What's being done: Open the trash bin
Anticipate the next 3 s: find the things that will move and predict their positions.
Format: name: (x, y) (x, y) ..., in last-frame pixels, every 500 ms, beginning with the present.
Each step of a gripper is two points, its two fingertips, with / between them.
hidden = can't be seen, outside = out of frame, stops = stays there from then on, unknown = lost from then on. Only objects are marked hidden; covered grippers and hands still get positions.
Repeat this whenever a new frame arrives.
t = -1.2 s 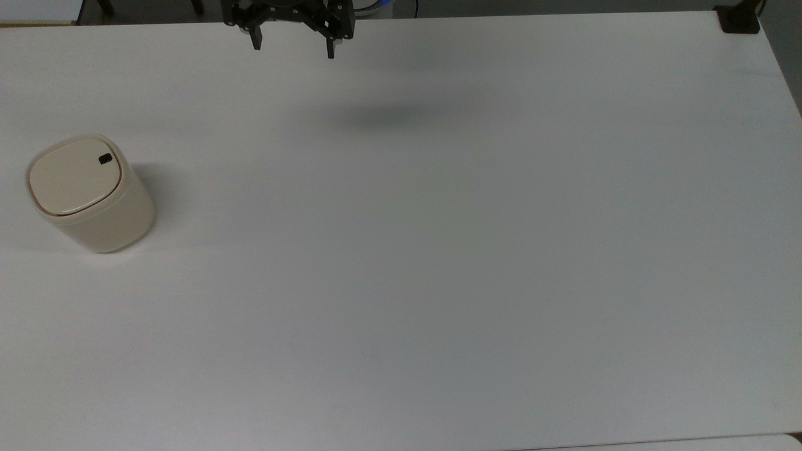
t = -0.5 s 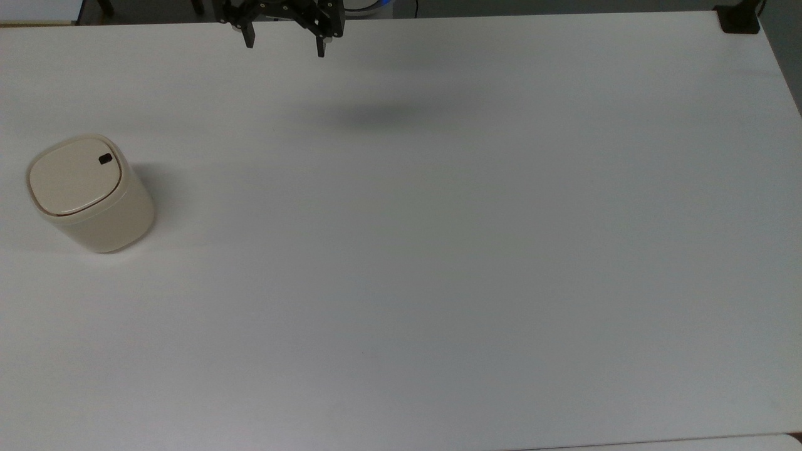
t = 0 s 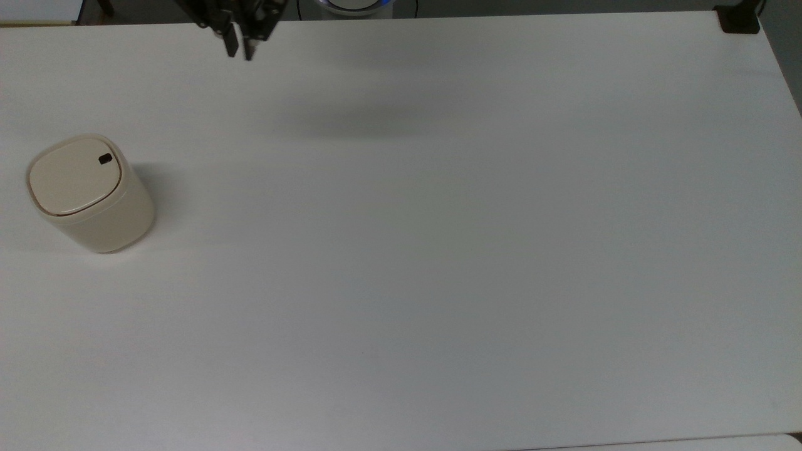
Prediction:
gripper: (233, 57)/(249, 60) (144, 73)/(144, 74) (58, 101)/(59, 102) (66, 148)/(66, 148) (78, 162)/(78, 162) (74, 146)/(74, 146) (219, 84)/(235, 89)

